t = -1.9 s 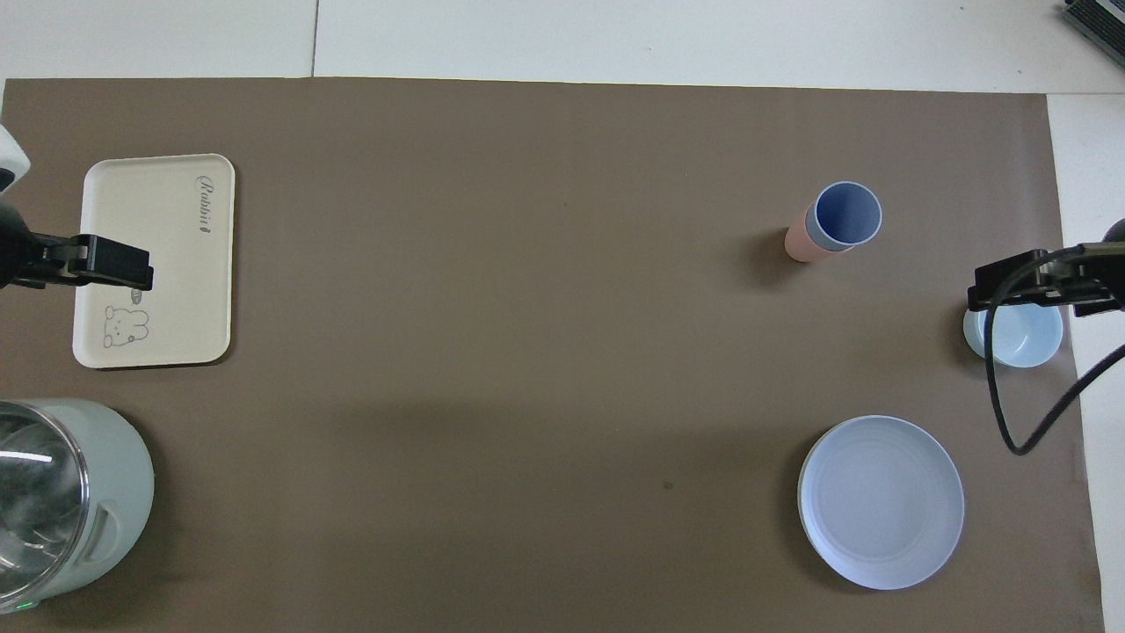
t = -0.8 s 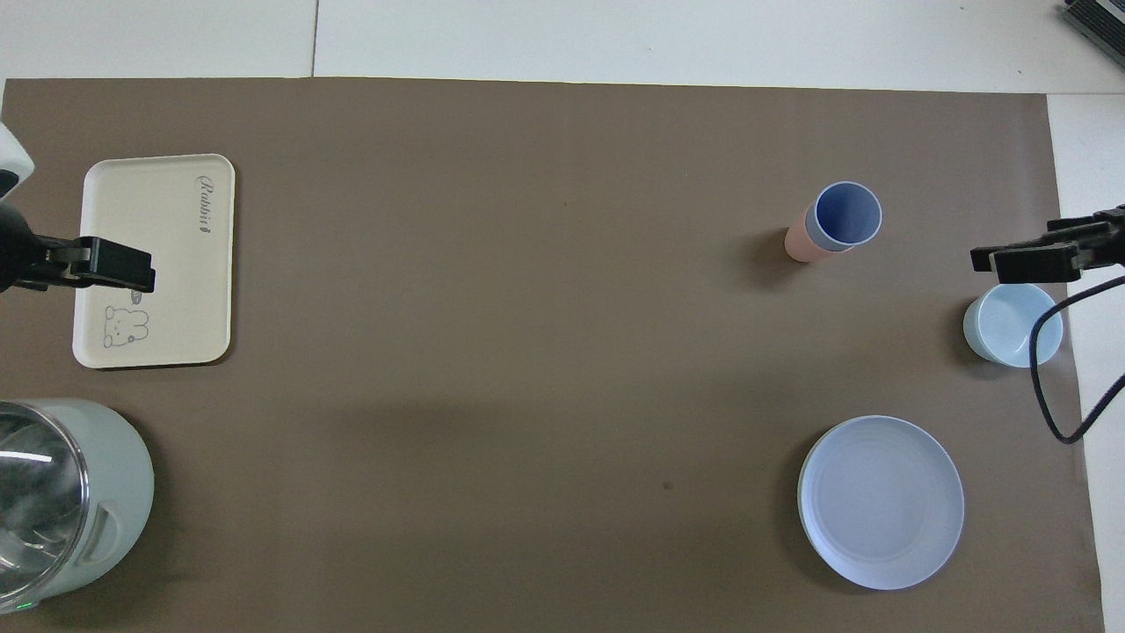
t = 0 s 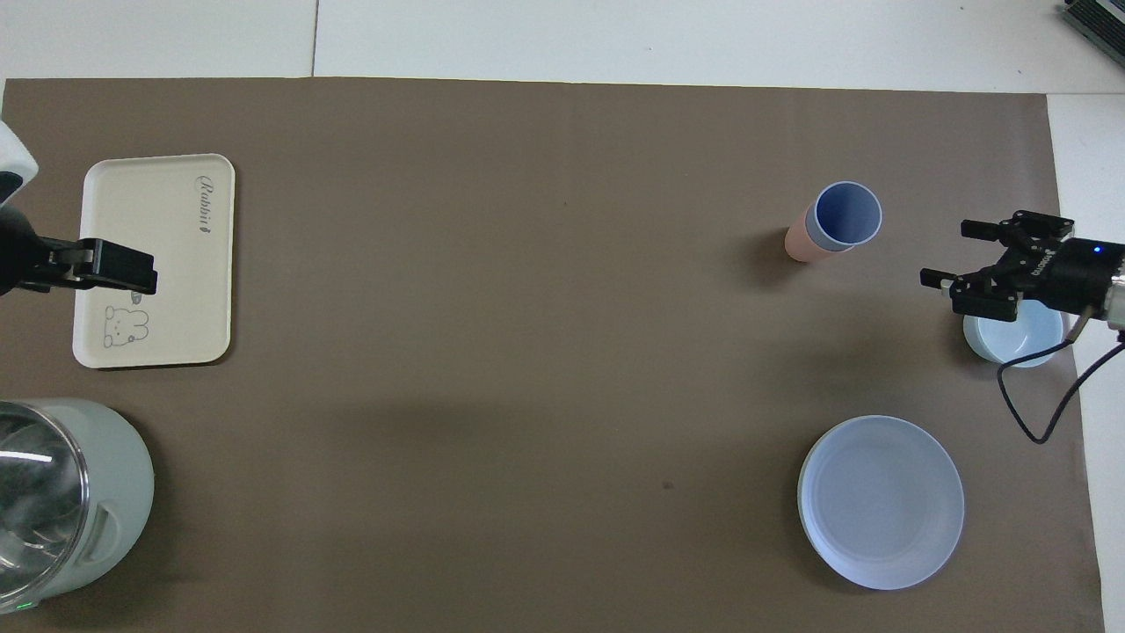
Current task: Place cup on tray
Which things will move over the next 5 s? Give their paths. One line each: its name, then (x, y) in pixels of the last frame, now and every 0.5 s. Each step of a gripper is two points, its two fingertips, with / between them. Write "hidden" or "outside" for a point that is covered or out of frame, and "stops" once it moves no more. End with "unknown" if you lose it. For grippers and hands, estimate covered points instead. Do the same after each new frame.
blue cup: (835, 220) (835, 220) (835, 220) (835, 220) (836, 217) (839, 208) (830, 186) (771, 204) (656, 244) stops
pink cup: (823, 229) (823, 229) (823, 229) (823, 229) (823, 227) (826, 220) (825, 206) (773, 220) (676, 265) stops
robot's left gripper: (147, 283)/(47, 282) (147, 285)/(47, 284) (143, 286)/(43, 286) (143, 286)/(43, 286) (148, 287)/(48, 286) (172, 289)/(77, 288) (251, 244)/(175, 261) (462, 187)/(406, 227) (602, 217)/(548, 248) (639, 253)/(596, 272) (621, 256)/(609, 261)
robot's right gripper: (953, 228)/(917, 274) (900, 226)/(870, 277) (864, 218)/(834, 267) (845, 204)/(813, 254) (836, 194)/(803, 243) (834, 186)/(805, 229) (834, 168)/(803, 220) (747, 201)/(712, 259) (678, 232)/(640, 292) stops

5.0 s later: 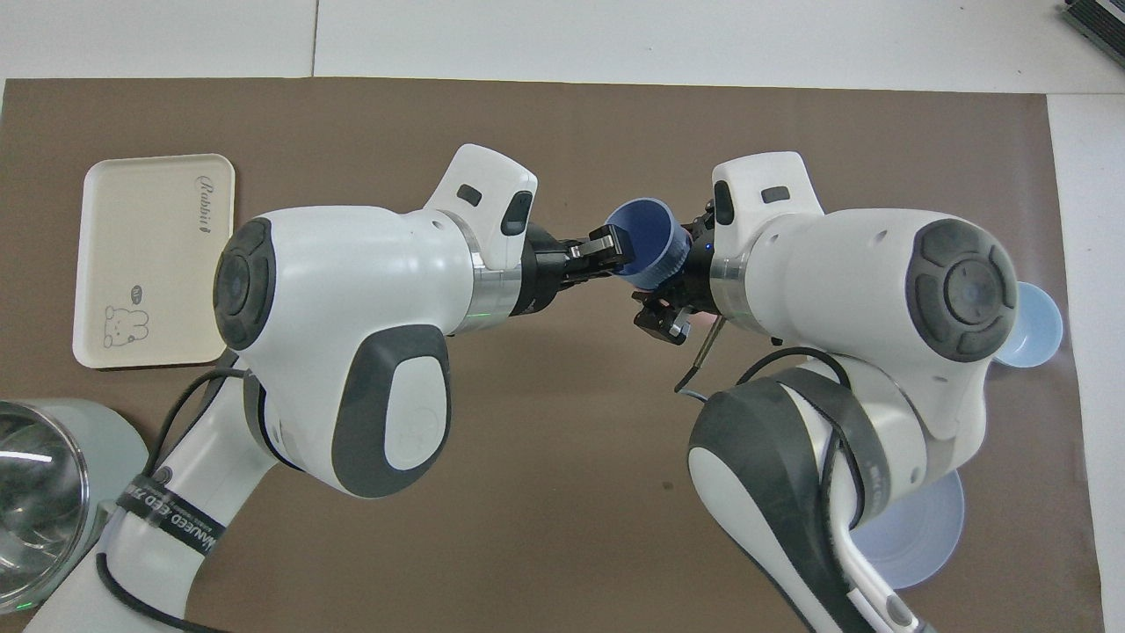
blue cup: (652, 246) (598, 210) (385, 181) (194, 164) (120, 213) (103, 227) (114, 223) stops
pink cup: (670, 269) (688, 264) (743, 226) (792, 197) (811, 207) (823, 215) stops
robot's left gripper: (620, 255)/(609, 260) (562, 198)/(556, 202) (325, 118)/(320, 122) (135, 166)/(129, 167) (40, 228)/(34, 229) (69, 226)/(63, 227) (72, 208)/(40, 213) (90, 185)/(21, 184) (150, 246)/(68, 221) (126, 249)/(29, 233) (156, 265)/(66, 257)
robot's right gripper: (682, 233)/(644, 292) (690, 227)/(651, 286) (745, 186)/(699, 238) (798, 160)/(759, 207) (811, 170)/(778, 213) (831, 189)/(805, 234) (835, 187)/(806, 238) (861, 164)/(827, 218) (920, 187)/(883, 243) (952, 198)/(891, 240) (1011, 233)/(923, 253)

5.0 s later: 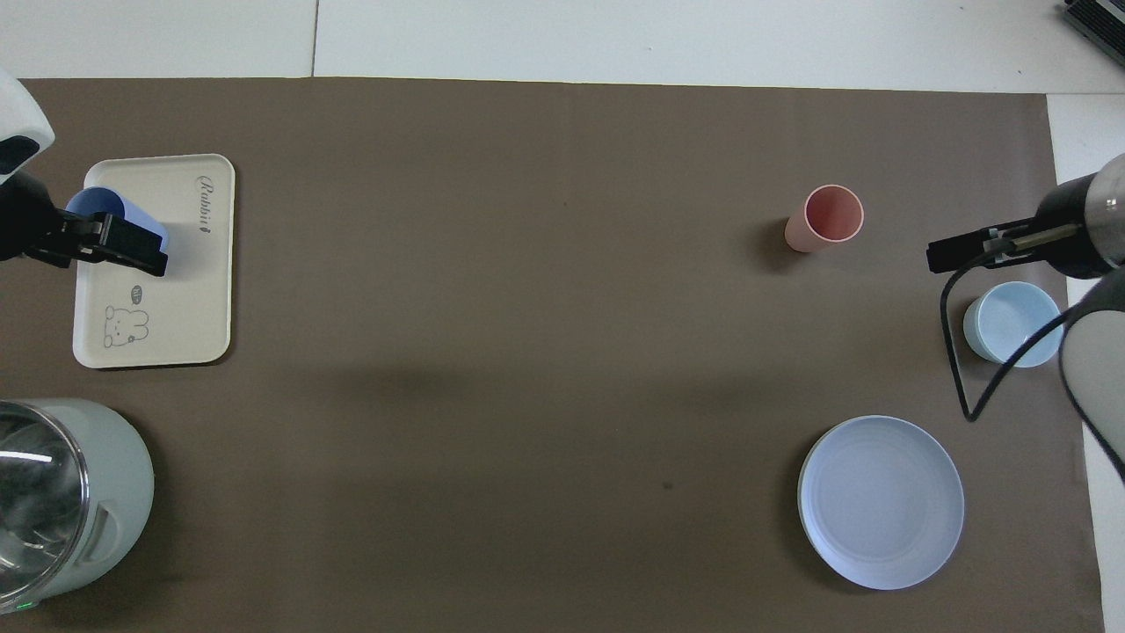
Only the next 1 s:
robot's left gripper: (156, 264)/(66, 257) (161, 266)/(71, 261) (134, 286)/(36, 281)
robot's right gripper: (1019, 237)/(929, 255) (1110, 280)/(1006, 287) (1095, 292)/(993, 300)

